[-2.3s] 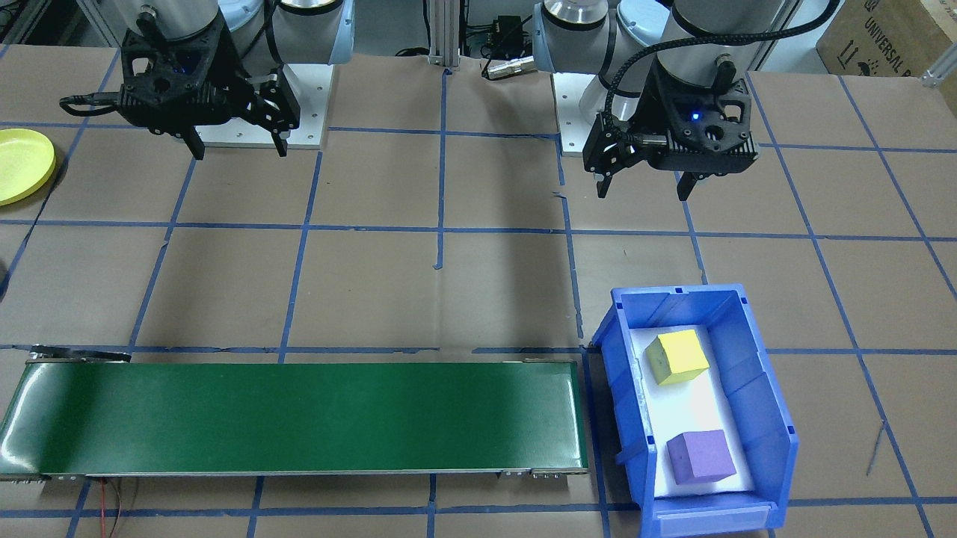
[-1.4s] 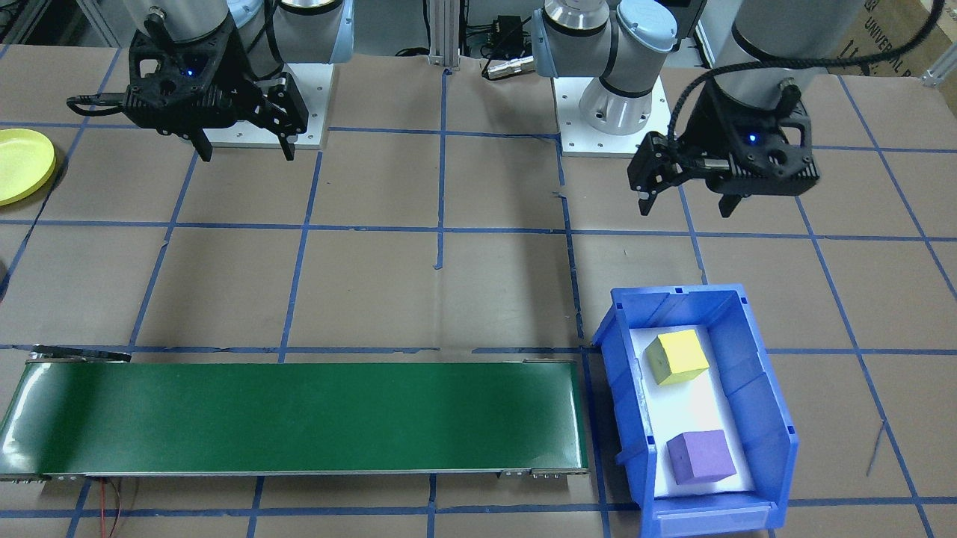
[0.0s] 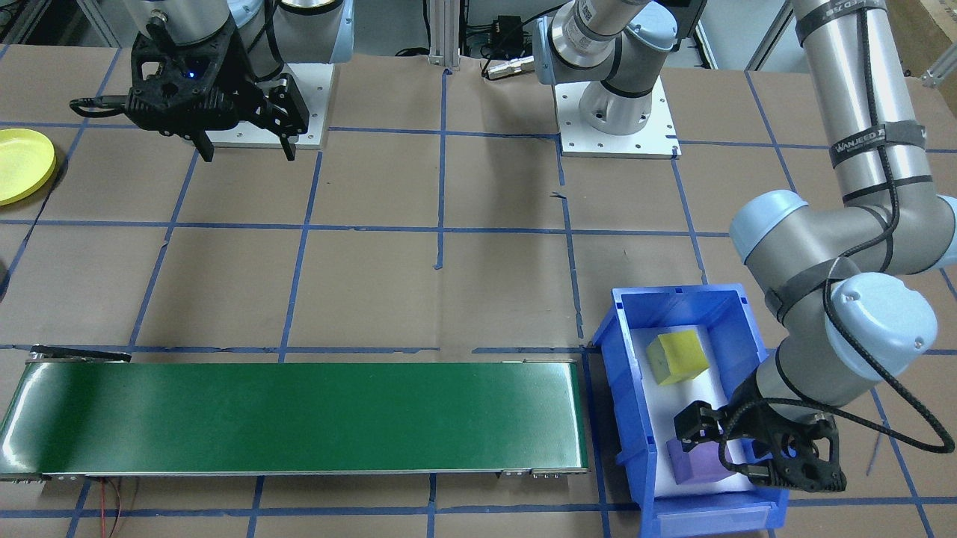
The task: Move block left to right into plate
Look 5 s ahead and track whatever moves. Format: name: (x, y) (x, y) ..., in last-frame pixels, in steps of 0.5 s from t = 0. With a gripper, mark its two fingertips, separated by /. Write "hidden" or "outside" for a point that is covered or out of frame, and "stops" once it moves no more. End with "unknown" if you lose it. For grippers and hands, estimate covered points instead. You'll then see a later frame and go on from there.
purple block: (700, 456) (700, 456) (700, 456) (706, 453) (715, 439) (629, 420) (543, 400) (519, 399) (499, 399) (477, 398) (454, 398)
left gripper: (208, 161)/(292, 160) (209, 161)/(293, 160) (211, 162)/(295, 161) (212, 163)/(296, 162) (212, 165)/(296, 163) (208, 165)/(292, 164) (205, 166)/(289, 164) (200, 168)/(283, 167) (194, 170)/(278, 169) (178, 172)/(263, 174) (163, 174)/(248, 178)
right gripper: (685, 445)/(752, 466) (675, 459)/(740, 472) (673, 459)/(735, 469) (677, 454)/(738, 463) (684, 437)/(747, 447) (600, 418)/(660, 427) (516, 399)/(573, 408) (503, 395)/(568, 405) (497, 391)/(570, 403) (574, 389)/(647, 400) (651, 386)/(725, 397)

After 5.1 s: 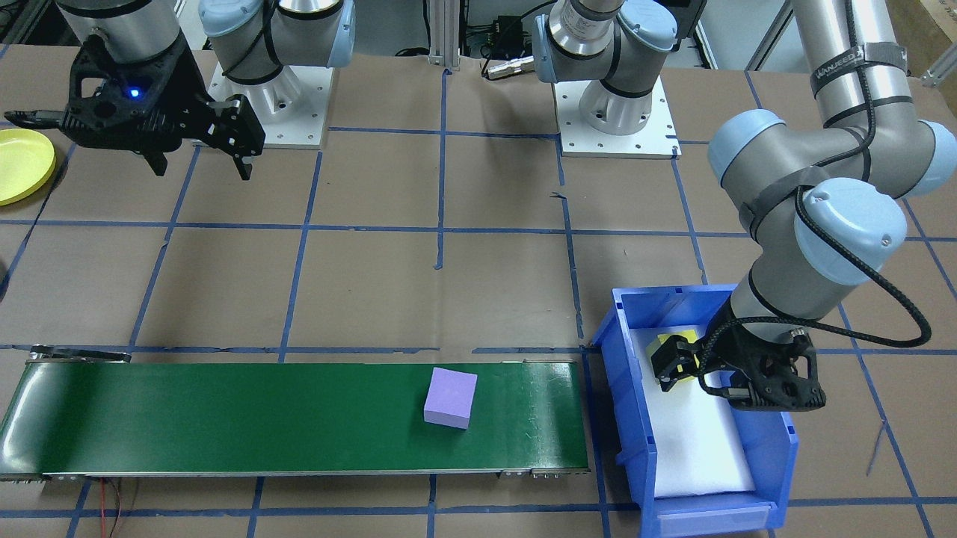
purple block: (450, 398) (426, 398) (402, 398) (378, 398) (352, 399) (326, 399) (301, 399) (277, 399) (253, 399) (228, 400) (203, 400)
yellow block: (676, 356) (676, 356) (676, 356) (680, 358) (686, 369) (646, 382) (606, 392) (568, 394) (530, 396) (503, 396) (480, 396)
left gripper: (160, 175)/(245, 179) (132, 274)/(174, 271) (109, 361)/(121, 350) (105, 406)/(115, 393) (129, 403)/(139, 391) stops
right gripper: (665, 386)/(739, 396) (661, 368)/(728, 382) (656, 358)/(716, 371) (655, 360)/(710, 369) (662, 366)/(713, 377) (619, 378)/(675, 389) (578, 388)/(636, 399) (540, 391)/(598, 401) (503, 394)/(560, 403) (515, 339)/(581, 348) (543, 264)/(621, 273)

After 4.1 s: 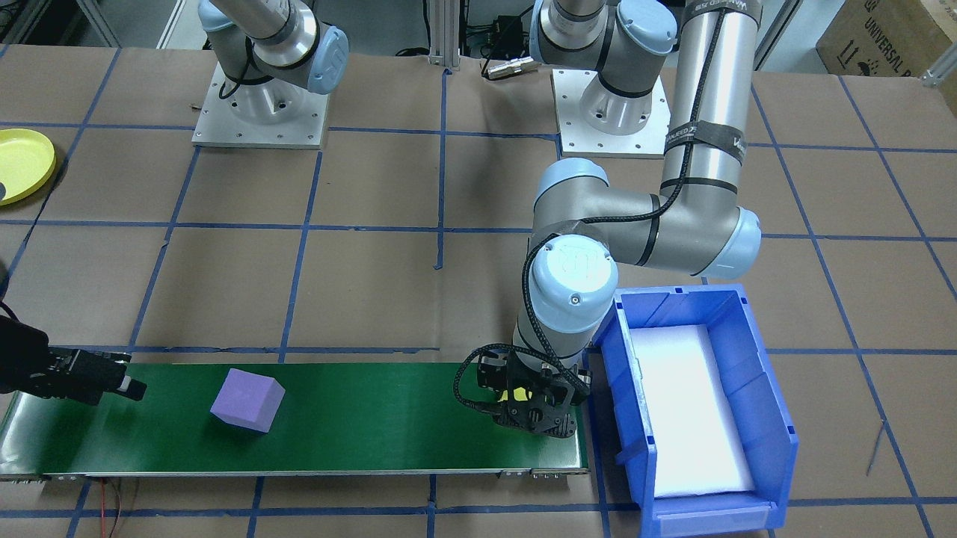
purple block: (247, 399) (222, 400) (196, 400) (173, 400) (150, 400) (126, 400) (101, 395) (76, 383) hidden hidden hidden
yellow block: (520, 396) (497, 396) (474, 396) (451, 396) (428, 397) (405, 398) (381, 398) (357, 398) (334, 398) (311, 398) (288, 398)
left gripper: (136, 399)/(147, 387) (135, 400)/(146, 388) (135, 400)/(145, 388) (136, 402)/(146, 387) (138, 401)/(146, 383) (134, 408)/(138, 385) (120, 406)/(123, 381) (101, 390)/(106, 365) outside outside outside
right gripper: (493, 395)/(550, 403) (522, 320)/(591, 329) (551, 245)/(632, 254) (570, 213)/(653, 220) (577, 206)/(660, 211) (587, 208)/(671, 212) (599, 209)/(683, 213) (606, 209)/(690, 213) stops

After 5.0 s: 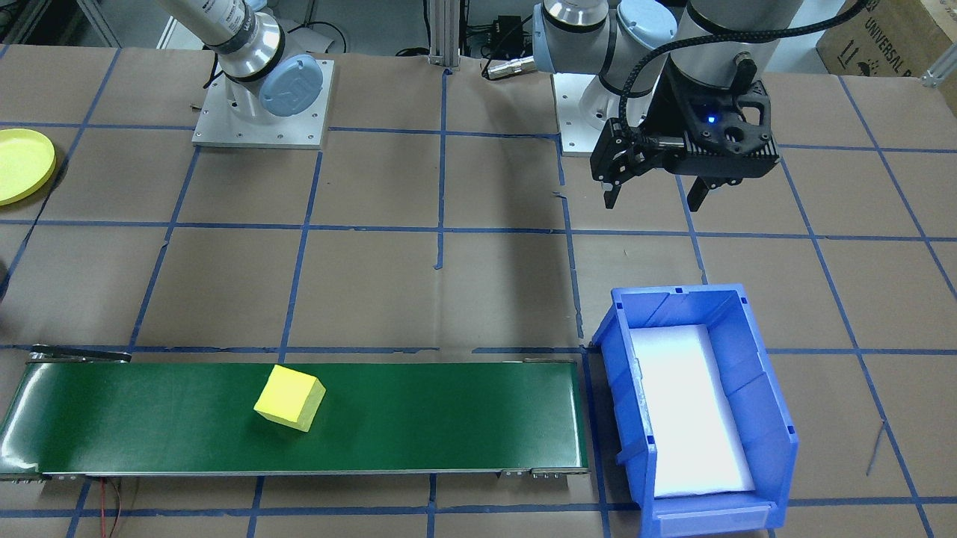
yellow block: (290, 398) (265, 398) (241, 398) (216, 398) (190, 398) (168, 398) (147, 399) (124, 397) (105, 393) hidden hidden
left gripper: outside outside outside outside (127, 405)/(135, 390) (139, 406)/(144, 388) (152, 407)/(155, 387) (150, 404)/(152, 382) (133, 398)/(136, 377) outside outside

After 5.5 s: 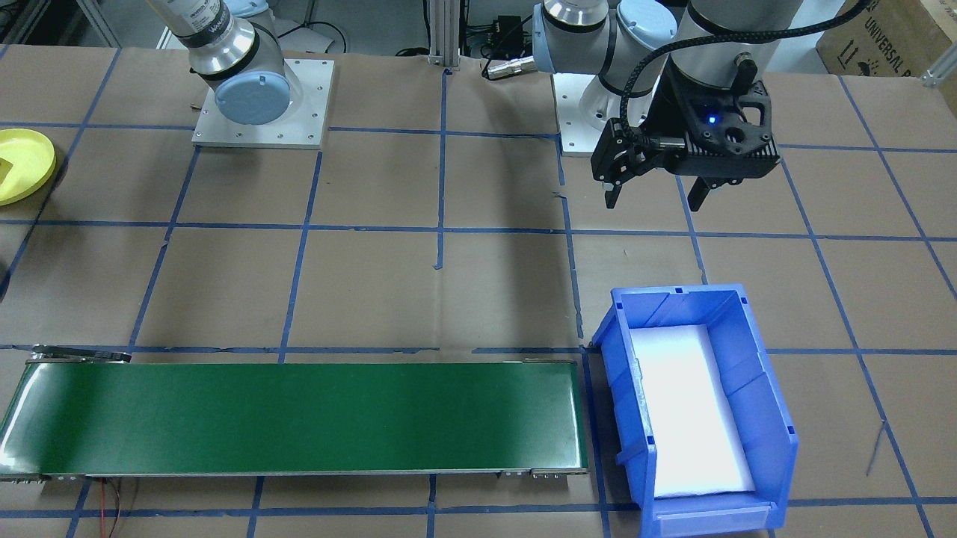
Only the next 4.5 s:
left gripper: outside outside outside outside (147, 257)/(156, 233) (190, 229)/(232, 217) (240, 197)/(320, 198) (246, 198)/(327, 201) (216, 195)/(296, 198) (179, 192)/(259, 195)

